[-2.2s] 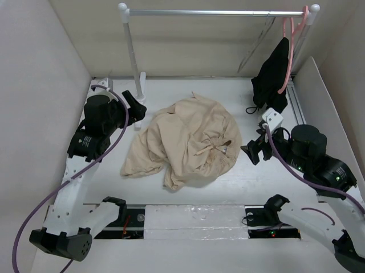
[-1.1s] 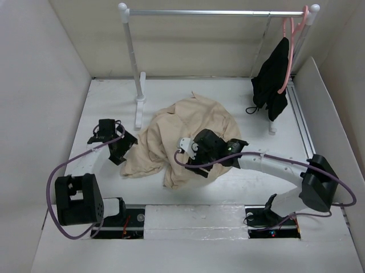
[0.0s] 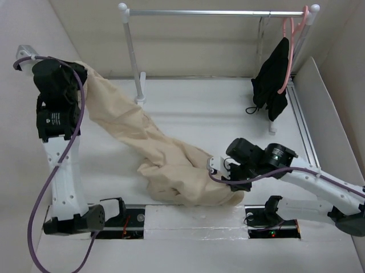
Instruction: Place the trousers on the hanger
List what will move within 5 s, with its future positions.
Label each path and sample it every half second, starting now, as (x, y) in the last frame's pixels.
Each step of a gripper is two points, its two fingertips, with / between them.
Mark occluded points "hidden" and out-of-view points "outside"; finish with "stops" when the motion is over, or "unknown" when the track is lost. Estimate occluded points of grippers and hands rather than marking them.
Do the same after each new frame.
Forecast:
beige trousers: (157, 149) (170, 163) (170, 165) (172, 166) (185, 148) (199, 138) (202, 146) (205, 131) (205, 132) (205, 131) (204, 129)
robot's left gripper: (82, 64)/(83, 63) (98, 94)/(99, 92) (96, 103)/(97, 101) (99, 106)/(100, 104) (93, 98)/(94, 96) (59, 93)/(60, 91) (92, 99)/(93, 97) (106, 127)/(117, 115) (163, 175)/(174, 171) (168, 174)/(179, 169) (173, 150)/(174, 150)
robot's right gripper: (232, 189)/(232, 189) (224, 168)/(231, 154) (214, 162)/(224, 154) (218, 168)/(224, 163) (240, 130)/(240, 130) (296, 131)/(296, 131) (267, 111)/(267, 111) (254, 107)/(272, 104) (231, 157)/(233, 156) (226, 172)/(239, 163) (248, 162)/(250, 161)

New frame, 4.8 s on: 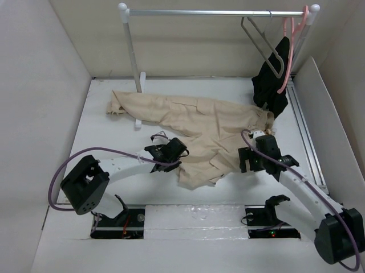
beige trousers: (206, 130) (201, 126) (201, 128) (201, 129) (201, 129) (200, 129) (189, 131) (183, 137) (181, 141) stops
robot's left gripper: (174, 164)/(175, 164) (175, 100)/(176, 99) (168, 145)/(176, 143) (156, 181)/(162, 175) (168, 172)/(175, 167) (150, 136)/(151, 135) (92, 123)/(93, 121) (82, 142)/(83, 141) (75, 132)/(87, 121) (105, 114)/(114, 104) (112, 113)/(117, 108)
robot's right gripper: (241, 166)/(257, 163) (249, 156)/(249, 156) (252, 151)/(252, 151) (252, 152)/(252, 152) (251, 151)/(251, 151) (256, 152)/(256, 152) (254, 158)/(254, 158) (252, 155)/(252, 155) (243, 165)/(252, 161) (241, 158)/(244, 156) (233, 158)/(238, 154)

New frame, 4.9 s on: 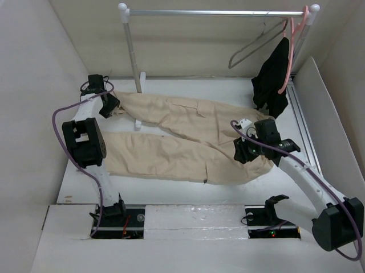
beige trousers: (182, 142) (181, 141) (180, 140) (180, 142) (180, 142) (181, 144) (184, 153) (185, 158) stops
robot's left gripper: (112, 114)/(118, 107) (101, 97)/(102, 96) (83, 89)/(84, 88) (81, 103)/(95, 89) (160, 136)/(178, 133) (160, 155)/(174, 153) (158, 175)/(175, 171) (116, 123)/(126, 110) (115, 125)/(119, 115) (108, 114)/(109, 113) (106, 102)/(107, 101)
robot's right gripper: (234, 158)/(239, 154) (232, 160)/(238, 157) (236, 159)/(244, 155) (254, 147)/(270, 145) (266, 156)/(283, 162) (271, 162)/(271, 162) (288, 162)/(294, 165) (275, 143)/(275, 143) (244, 154)/(251, 150) (244, 152)/(251, 148) (243, 151)/(250, 147)

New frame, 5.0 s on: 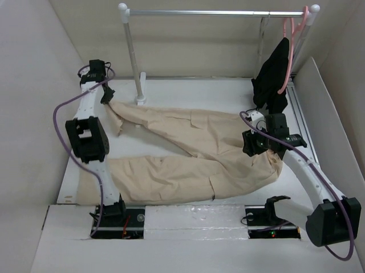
beige trousers: (183, 160) (181, 158) (181, 158) (181, 158) (180, 158) (178, 159) (176, 158) (176, 158) (194, 156) stops
robot's left gripper: (107, 101)/(108, 100) (96, 120)/(110, 109) (102, 133)/(106, 129) (103, 148)/(108, 139) (89, 131)/(90, 130) (71, 119)/(79, 110) (86, 122)/(97, 109) (129, 128)/(142, 119) (117, 122)/(131, 112) (98, 128)/(101, 123) (109, 133)/(112, 128)
robot's right gripper: (243, 150)/(250, 146) (237, 151)/(244, 146) (236, 151)/(236, 151) (234, 153)/(240, 149) (240, 154)/(245, 151) (250, 149)/(263, 146) (258, 131)/(274, 134) (250, 137)/(255, 138) (285, 132)/(286, 133) (275, 130)/(284, 134) (261, 142)/(265, 142)

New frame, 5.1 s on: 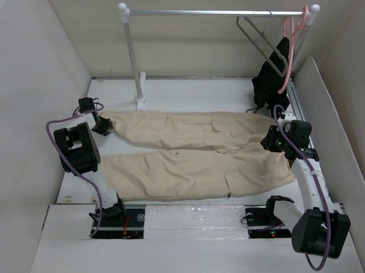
beige trousers: (195, 156) (194, 155) (192, 154) (192, 154) (191, 152) (188, 149) (186, 147) (186, 147) (187, 147) (191, 145) (192, 145)
robot's left gripper: (110, 132)/(111, 128) (99, 120)/(100, 119) (83, 127)/(91, 119) (97, 154)/(106, 143) (105, 158)/(105, 157) (93, 142)/(98, 136) (82, 152)/(87, 142) (87, 179)/(89, 169) (90, 162)/(91, 160) (97, 134)/(98, 133) (100, 130)/(100, 128)
robot's right gripper: (261, 142)/(265, 142) (255, 145)/(267, 146) (257, 148)/(271, 150) (250, 145)/(250, 145) (235, 152)/(242, 148) (233, 150)/(245, 143) (231, 151)/(231, 150) (230, 157)/(237, 150) (254, 166)/(267, 165) (280, 178)/(289, 185) (275, 176)/(285, 182)

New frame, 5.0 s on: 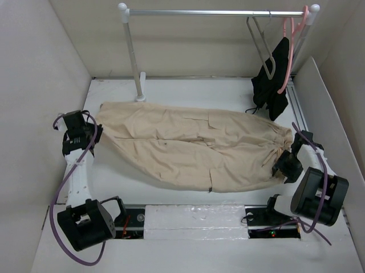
beige trousers: (192, 145) (189, 134) (189, 129) (187, 126) (186, 127) (186, 127) (187, 127) (189, 126) (192, 126) (193, 134) (192, 144)
robot's left gripper: (100, 130)/(100, 128) (89, 132)/(90, 131) (86, 109)/(87, 107) (88, 101)/(89, 99) (89, 117)/(97, 105) (99, 141)/(106, 128) (99, 142)/(107, 129) (106, 145)/(112, 132) (108, 135)/(108, 134) (94, 159)/(95, 158) (89, 148)/(96, 137)
robot's right gripper: (275, 176)/(285, 182) (293, 153)/(293, 153) (288, 127)/(288, 127) (281, 114)/(289, 117) (278, 131)/(290, 137) (281, 121)/(293, 130) (282, 120)/(296, 128) (275, 140)/(287, 151) (280, 143)/(280, 143) (282, 160)/(282, 160) (282, 155)/(298, 165)

